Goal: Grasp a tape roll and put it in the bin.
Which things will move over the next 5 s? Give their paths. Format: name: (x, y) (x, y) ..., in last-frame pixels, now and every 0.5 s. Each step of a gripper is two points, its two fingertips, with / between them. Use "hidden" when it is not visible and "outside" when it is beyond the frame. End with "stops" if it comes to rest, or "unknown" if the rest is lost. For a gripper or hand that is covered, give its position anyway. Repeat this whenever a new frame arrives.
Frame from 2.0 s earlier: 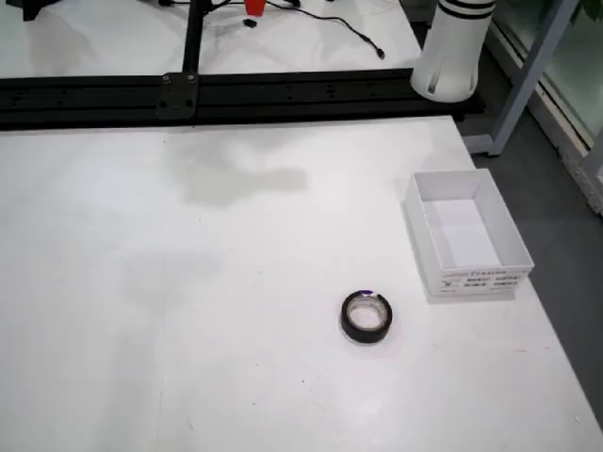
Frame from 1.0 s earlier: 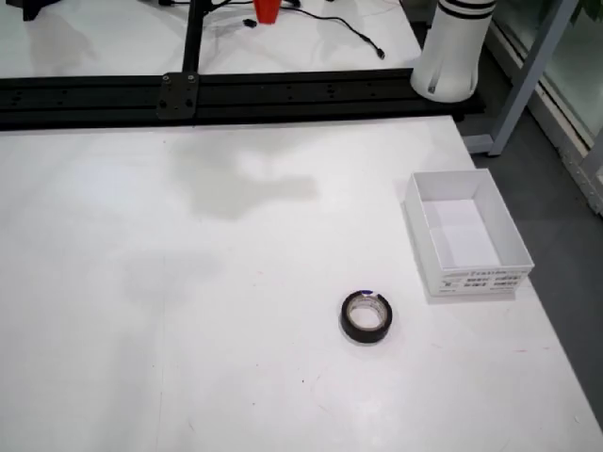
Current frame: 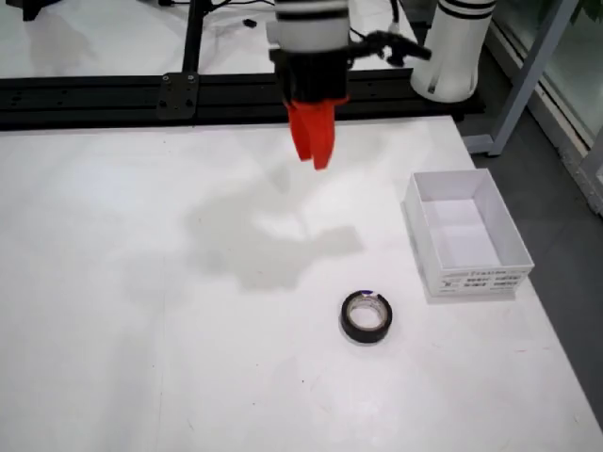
black tape roll: (367, 316) (367, 316) (367, 316) (367, 316) (367, 316) (367, 316) (373, 319) (368, 317) (390, 276) (430, 210) (469, 150)
red two-finger gripper: (305, 159)/(320, 169) (345, 211)/(366, 223) (357, 255)/(378, 269) (353, 286)/(375, 300) (348, 293)/(367, 307) (347, 294)/(365, 307) (353, 301)/(364, 307) (349, 302)/(358, 306) (368, 263)/(378, 267) (405, 199)/(415, 202) (441, 142)/(451, 145)

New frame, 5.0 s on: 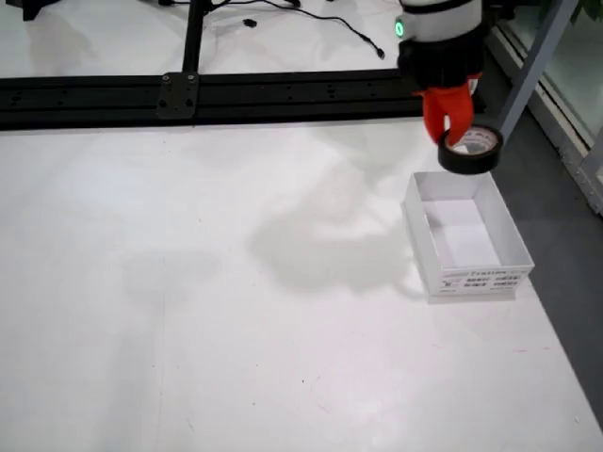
black tape roll: (469, 150) (470, 159) (459, 181) (453, 193) (446, 204) (443, 211) stops
red two-finger gripper: (441, 142)/(451, 145) (443, 154)/(452, 156) (436, 174)/(444, 176) (437, 177)/(443, 179) (437, 180)/(442, 182) (420, 155)/(425, 157) (377, 88)/(382, 89) (334, 21)/(339, 22) outside outside outside

